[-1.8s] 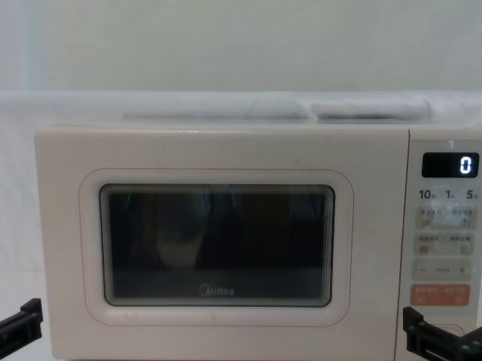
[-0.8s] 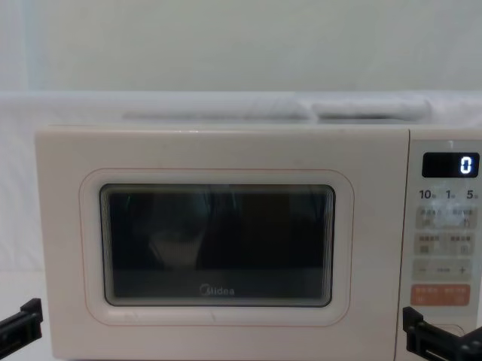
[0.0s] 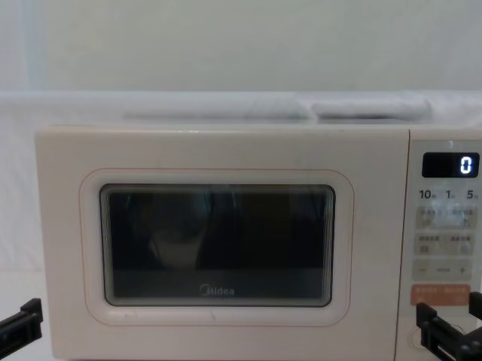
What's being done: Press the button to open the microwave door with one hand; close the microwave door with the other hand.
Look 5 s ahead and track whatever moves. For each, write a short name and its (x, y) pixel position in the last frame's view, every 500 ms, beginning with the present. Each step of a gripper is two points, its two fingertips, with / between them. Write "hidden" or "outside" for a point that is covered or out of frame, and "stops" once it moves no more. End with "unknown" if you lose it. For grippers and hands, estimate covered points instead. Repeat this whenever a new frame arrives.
beige microwave door: (223, 244) (223, 244) (223, 244) (223, 244) (223, 244) (223, 244) (223, 244) (223, 244) (223, 244) (223, 244) (207, 256)
right gripper: (422, 313)/(474, 302) (444, 311)/(460, 308) (451, 316)/(458, 314) (453, 323)/(460, 321) (447, 343)/(455, 341) (436, 343)/(444, 341) (429, 342)/(437, 341) (437, 343)/(444, 341) (437, 340)/(444, 339) (435, 337)/(443, 336) (432, 335)/(440, 334)

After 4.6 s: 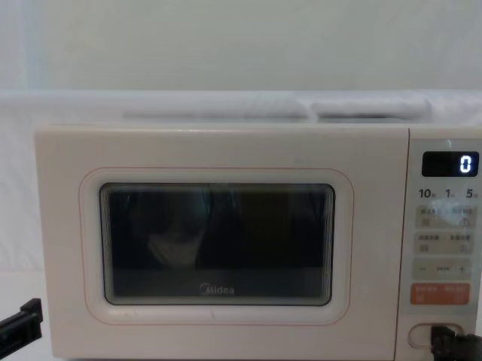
beige microwave door: (223, 244) (203, 259) (184, 273) (109, 277) (27, 275) stops
right gripper: (435, 336)/(442, 335) (431, 335)/(439, 334) (428, 334)/(436, 333) (440, 339)/(447, 338) (455, 341)/(463, 340) (462, 326)/(469, 325) (479, 328)/(480, 326) (472, 336)/(480, 331) (467, 337)/(480, 331) stops

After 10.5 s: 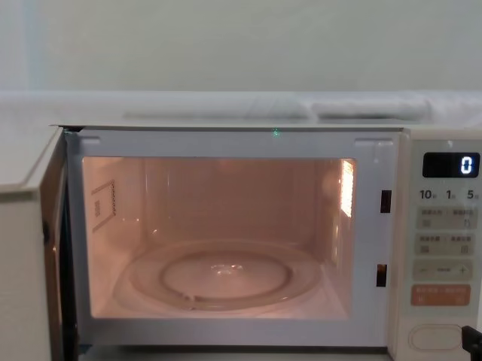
beige microwave door: (29, 275) (111, 279) (182, 274) (227, 267) (228, 259) (227, 253) (226, 249) (225, 246) stops
left gripper: outside (59, 181)/(52, 178) (145, 179)/(137, 175) (208, 172)/(200, 169) (223, 164)/(214, 162) (228, 161)/(219, 159) (227, 162)/(218, 160) (226, 163)/(217, 161) (223, 162)/(214, 160) (219, 161)/(210, 160) (192, 168)/(176, 166)

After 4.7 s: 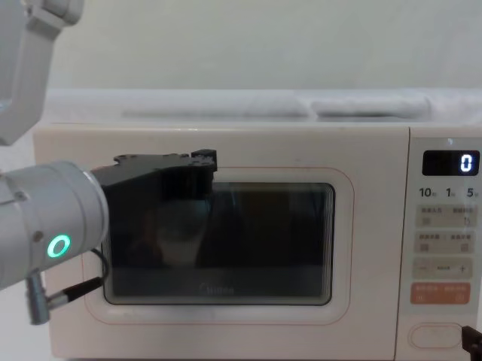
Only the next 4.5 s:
left gripper: (213, 162)/(204, 159) (176, 182)/(152, 177) (136, 237)/(83, 221) (108, 282)/(35, 272) (99, 302)/(21, 293) (95, 316)/(17, 307) (92, 326)/(14, 318) stops

